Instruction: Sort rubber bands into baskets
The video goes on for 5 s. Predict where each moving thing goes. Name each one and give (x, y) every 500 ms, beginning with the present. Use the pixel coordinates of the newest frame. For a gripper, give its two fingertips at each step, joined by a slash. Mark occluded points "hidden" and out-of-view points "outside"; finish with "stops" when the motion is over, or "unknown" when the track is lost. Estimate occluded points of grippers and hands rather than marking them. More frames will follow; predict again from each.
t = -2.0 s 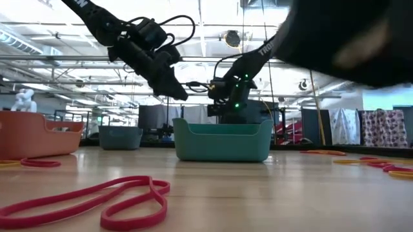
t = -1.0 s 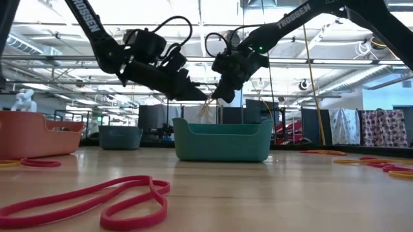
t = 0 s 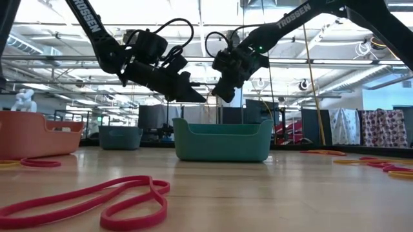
robot's left gripper: (205, 101)/(205, 101) (203, 107)/(203, 107) (190, 133)/(190, 133) (197, 125)/(197, 125) (199, 125)/(200, 125) (200, 125)/(200, 125) (201, 125)/(201, 125) (212, 123)/(212, 123) (213, 121)/(213, 124) (216, 119)/(215, 122) (218, 118)/(218, 120)
robot's right gripper: (213, 94)/(213, 95) (234, 109)/(233, 113) (242, 104)/(240, 110) (239, 141)/(236, 142) (235, 147)/(233, 147) (248, 160)/(247, 160) (235, 142)/(235, 142) (226, 108)/(226, 108) (225, 110)/(225, 110) (224, 108)/(224, 108) (222, 107)/(222, 107)

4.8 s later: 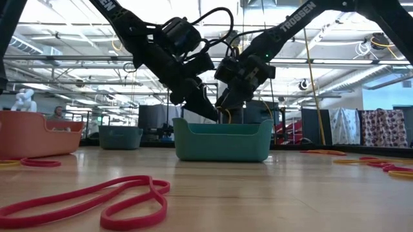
yellow rubber band: (223, 117) (222, 117) (208, 119) (116, 111) (88, 105) (61, 100) (46, 104) hidden hidden hidden hidden
robot's left gripper: (218, 117)/(218, 120) (217, 120)/(217, 120) (205, 107)/(205, 107) (119, 84)/(119, 84) (32, 68)/(32, 68) (43, 73)/(44, 72) (67, 78)/(67, 78) (157, 88)/(156, 89) (198, 46)/(197, 45) (215, 58)/(215, 59) (215, 61)/(214, 62)
robot's right gripper: (222, 107)/(222, 107) (221, 107)/(221, 108) (235, 113)/(232, 117) (238, 84)/(232, 91) (236, 78)/(229, 85) (237, 88)/(232, 96) (242, 95)/(238, 103) (264, 95)/(262, 104) (347, 116)/(347, 125) (387, 137)/(386, 143) (393, 153)/(385, 157)

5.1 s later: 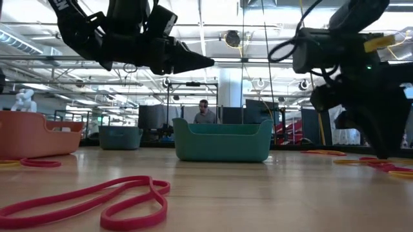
yellow rubber band: (376, 162) (376, 162) (375, 156) (342, 118) (302, 88) (271, 77) (272, 79) (237, 87) (107, 94) (57, 97) (40, 97)
red rubber band: (387, 165) (387, 165) (387, 165) (370, 161) (350, 161) (336, 166) stops
robot's left gripper: (215, 62)/(214, 62) (214, 64)/(214, 64) (214, 64)/(214, 65) (214, 46)/(211, 46) (227, 37)/(223, 38) (264, 55)/(263, 56) (264, 60)/(264, 60) (236, 56)/(236, 56) (112, 61)/(112, 61) (55, 73)/(55, 73) (25, 71)/(25, 71)
robot's right gripper: (400, 158)/(390, 161) (410, 166)/(400, 168) (411, 168)/(411, 168) (343, 87)/(343, 87) (272, 35)/(272, 35) (267, 36)/(267, 36) (270, 38)/(270, 38) (285, 49)/(276, 56) (291, 52)/(278, 58) (290, 51)/(277, 57) (300, 56)/(287, 63)

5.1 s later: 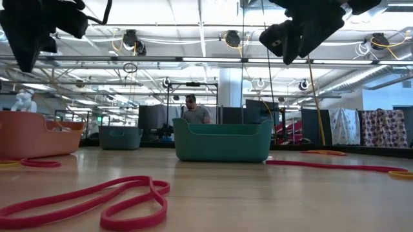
robot's left gripper: (26, 71)/(25, 71) (22, 69)/(22, 69) (23, 70)/(23, 70) (37, 73)/(34, 70) (55, 82)/(53, 79) (167, 62)/(165, 59) (188, 46)/(188, 44) (186, 44)/(185, 41) (185, 47)/(184, 44) (184, 48)/(182, 45) (182, 55)/(180, 52)
robot's right gripper: (300, 57)/(287, 63) (307, 75)/(296, 80) (294, 87)/(287, 91) (304, 111)/(301, 113) (311, 129)/(311, 130) (313, 140)/(315, 141) (316, 145)/(318, 146) (316, 152)/(316, 152) (308, 130)/(308, 130) (314, 142)/(315, 143) (321, 157)/(324, 157)

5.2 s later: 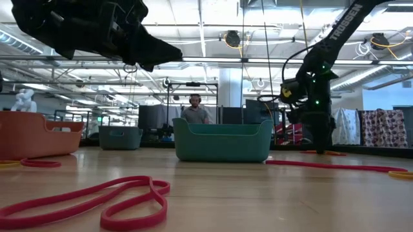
yellow rubber band: (323, 152) (313, 128) (304, 103) (318, 112) (308, 104) (307, 102) (308, 103) (308, 99) (308, 94) (301, 91) (281, 63)
red rubber band: (323, 153) (314, 144) (307, 131) (335, 138) (318, 136) (315, 134) (313, 135) (317, 134) (321, 133) (305, 134) (285, 103)
robot's left gripper: (182, 55)/(180, 52) (183, 54)/(181, 51) (183, 51)/(181, 48) (183, 51)/(181, 48) (210, 49)/(210, 46) (277, 58)/(278, 57) (298, 77)/(307, 78) (301, 79)/(309, 81) (302, 82)/(306, 82) (301, 86)/(301, 86) (288, 51)/(288, 51)
robot's right gripper: (321, 155)/(322, 155) (304, 116)/(304, 116) (303, 90)/(303, 90) (312, 103)/(312, 103) (302, 88)/(302, 88) (303, 90)/(303, 90) (306, 87)/(306, 87) (306, 84)/(306, 84) (306, 79)/(306, 79) (305, 92)/(302, 96) (306, 87)/(300, 96)

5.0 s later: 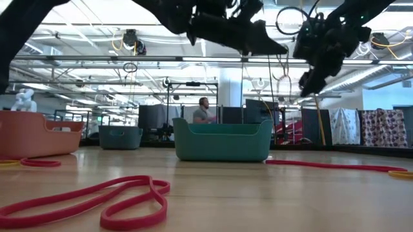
yellow rubber band: (281, 63) (283, 64) (281, 58) (272, 74) (257, 98) (232, 100) (223, 106) (256, 90) (265, 111) (287, 146) (283, 137)
red rubber band: (285, 103) (290, 97) (288, 91) (283, 97) (277, 111) (271, 106) (270, 107) (279, 103) (286, 112) (302, 123) (284, 104)
robot's left gripper: (288, 51)/(288, 51) (287, 49)/(287, 49) (284, 42)/(284, 42) (265, 68)/(265, 68) (246, 89)/(246, 89) (222, 100)/(222, 100) (206, 105)/(206, 105) (251, 80)/(251, 81) (251, 87)/(253, 90) (246, 93)/(247, 98) (245, 97)/(245, 102)
robot's right gripper: (306, 87)/(300, 96) (298, 70)/(287, 79) (284, 85)/(280, 88) (291, 104)/(291, 104) (298, 110)/(298, 110) (302, 111)/(302, 111) (306, 112)/(306, 112) (302, 111)/(302, 111) (302, 111)/(302, 111) (297, 109)/(297, 109) (278, 68)/(278, 68)

